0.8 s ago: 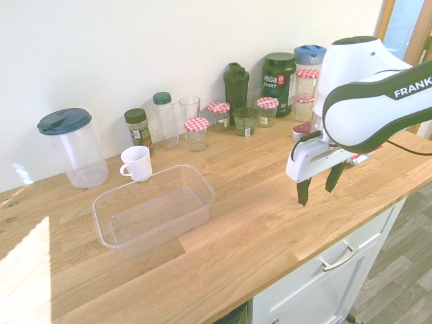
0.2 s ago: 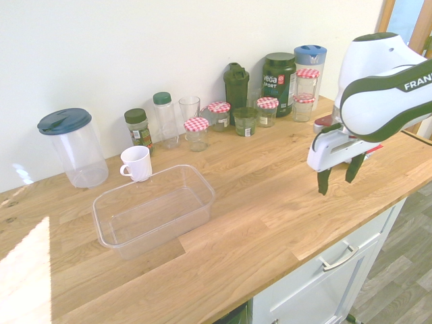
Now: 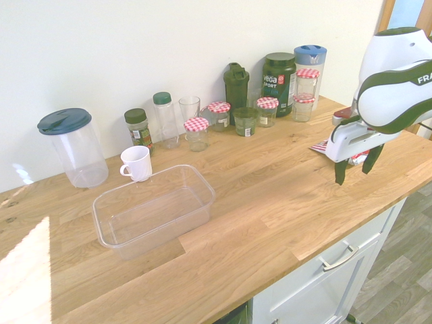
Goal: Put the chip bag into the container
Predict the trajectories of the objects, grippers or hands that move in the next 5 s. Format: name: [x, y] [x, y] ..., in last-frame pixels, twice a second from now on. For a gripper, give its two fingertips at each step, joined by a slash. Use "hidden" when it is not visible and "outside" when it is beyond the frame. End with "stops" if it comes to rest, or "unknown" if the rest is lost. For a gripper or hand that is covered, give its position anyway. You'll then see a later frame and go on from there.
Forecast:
red and white chip bag: [347, 148] [347, 148] [347, 148] [344, 147] [342, 147] [335, 143] [313, 139] [267, 138] [207, 156] [162, 183] [158, 193]
robot gripper: [340, 184]/[365, 173] [347, 166]/[371, 156] [340, 163]/[365, 154] [342, 161]/[357, 156] [344, 160]/[350, 157] [341, 148]/[346, 146] [319, 136]/[323, 133] [269, 122]/[274, 119] [203, 133]/[208, 130] [155, 160]/[159, 156] [147, 174]/[153, 169]

